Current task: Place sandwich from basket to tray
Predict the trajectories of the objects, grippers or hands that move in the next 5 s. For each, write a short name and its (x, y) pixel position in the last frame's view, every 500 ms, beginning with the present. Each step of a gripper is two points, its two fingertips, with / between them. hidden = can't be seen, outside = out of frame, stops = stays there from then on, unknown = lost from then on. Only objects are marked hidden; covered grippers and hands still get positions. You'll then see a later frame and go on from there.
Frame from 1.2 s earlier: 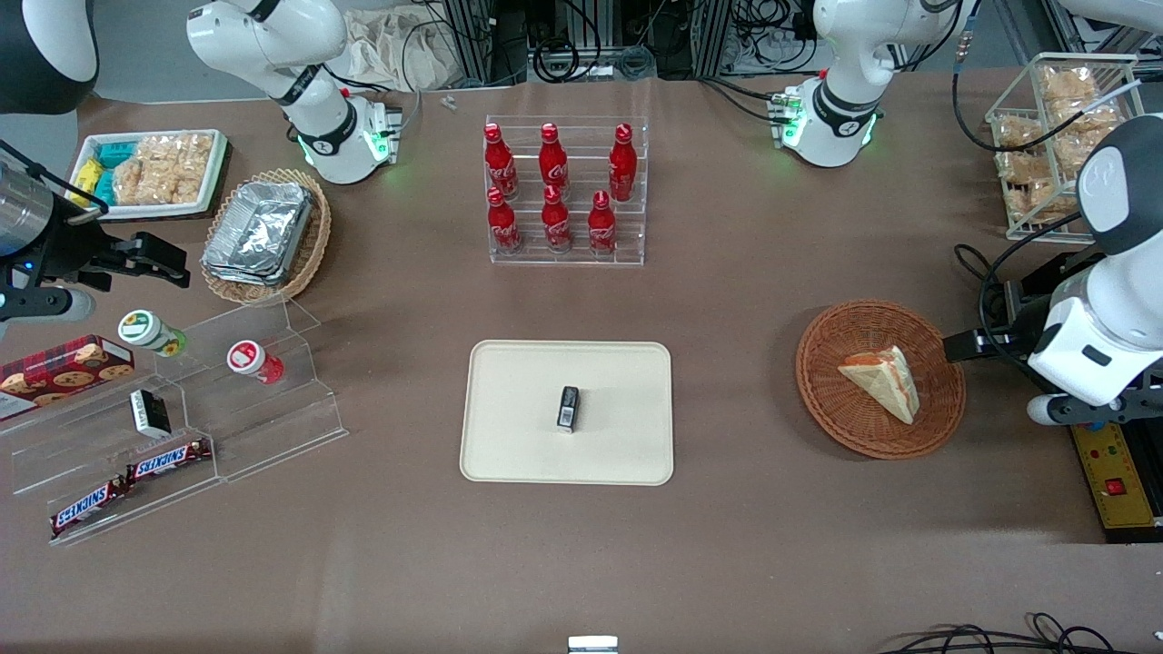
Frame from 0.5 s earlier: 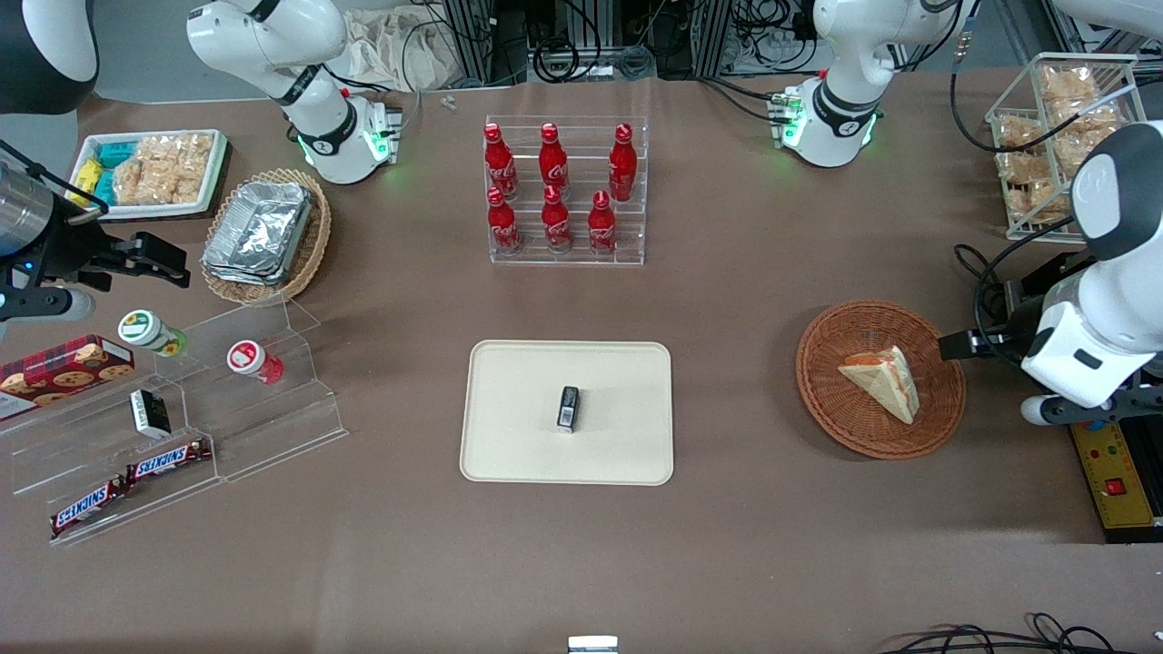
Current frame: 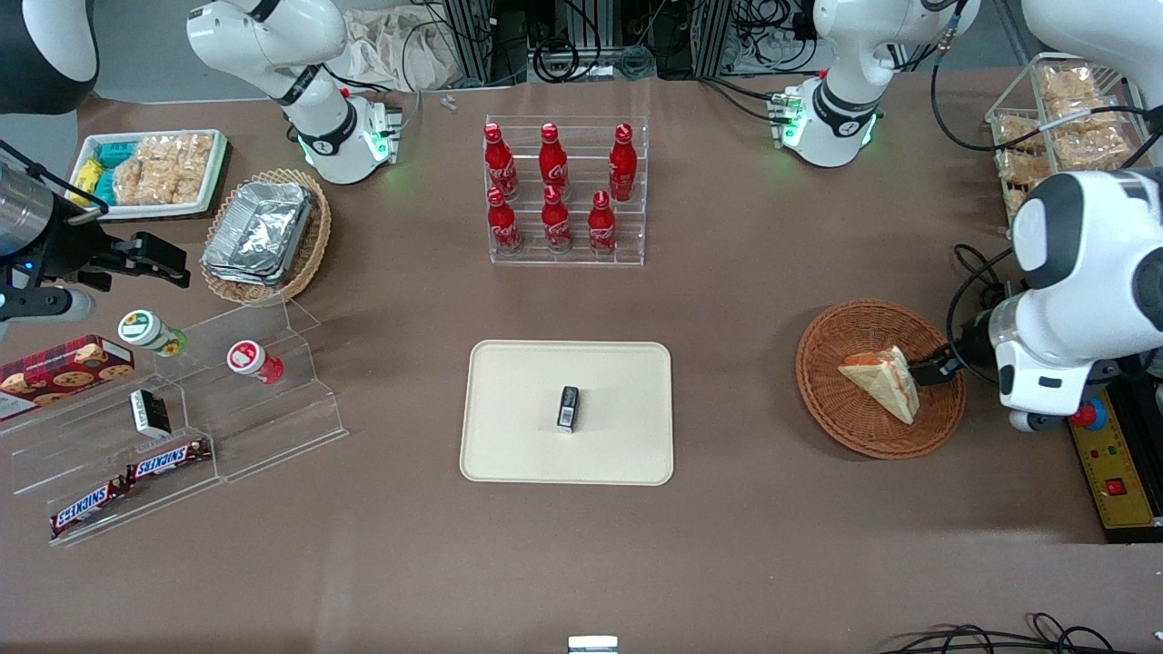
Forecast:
wrapped triangular sandwich: (883, 381) (883, 381) (883, 381) (883, 381) (883, 381) (895, 381) (911, 380) (869, 385) (737, 400) (667, 407) (632, 411)
gripper: (922, 377)/(968, 342) (891, 382)/(928, 347) (886, 382)/(919, 347) (879, 386)/(910, 351) (878, 386)/(909, 351) (885, 382)/(900, 365) (907, 375)/(916, 366) (891, 368)/(901, 362) (740, 364)/(752, 361) (634, 398)/(645, 397) (631, 396)/(642, 396)

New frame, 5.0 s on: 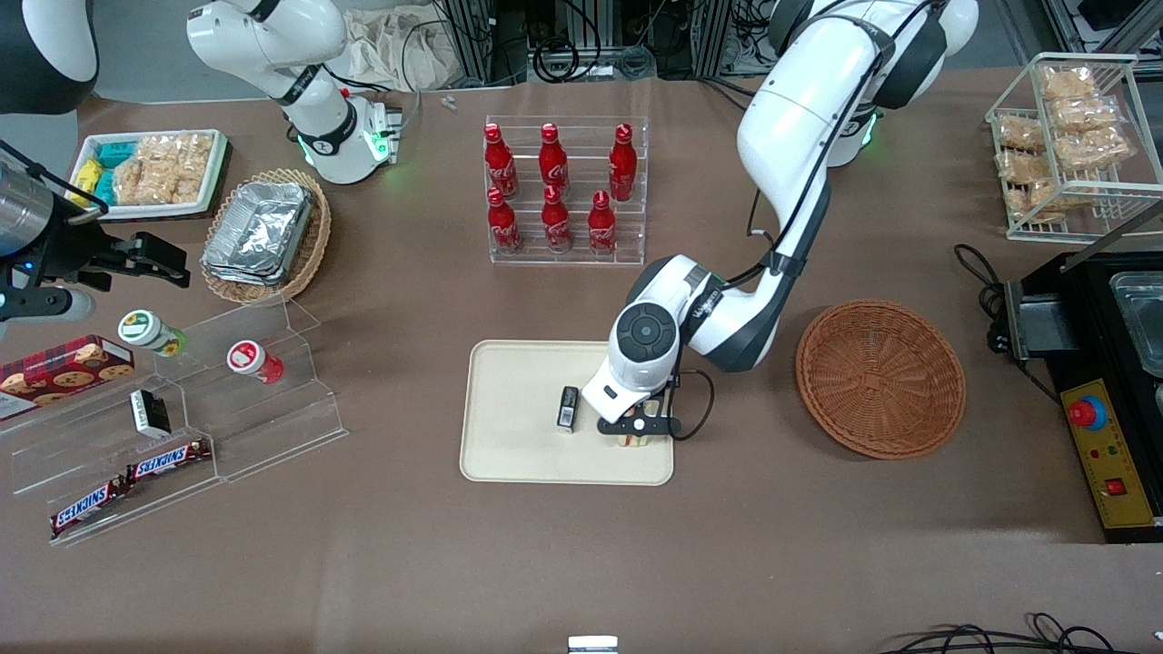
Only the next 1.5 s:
gripper: (631, 396)/(642, 396) (627, 403)/(653, 403) (639, 416)/(694, 410) (774, 374)/(835, 354)

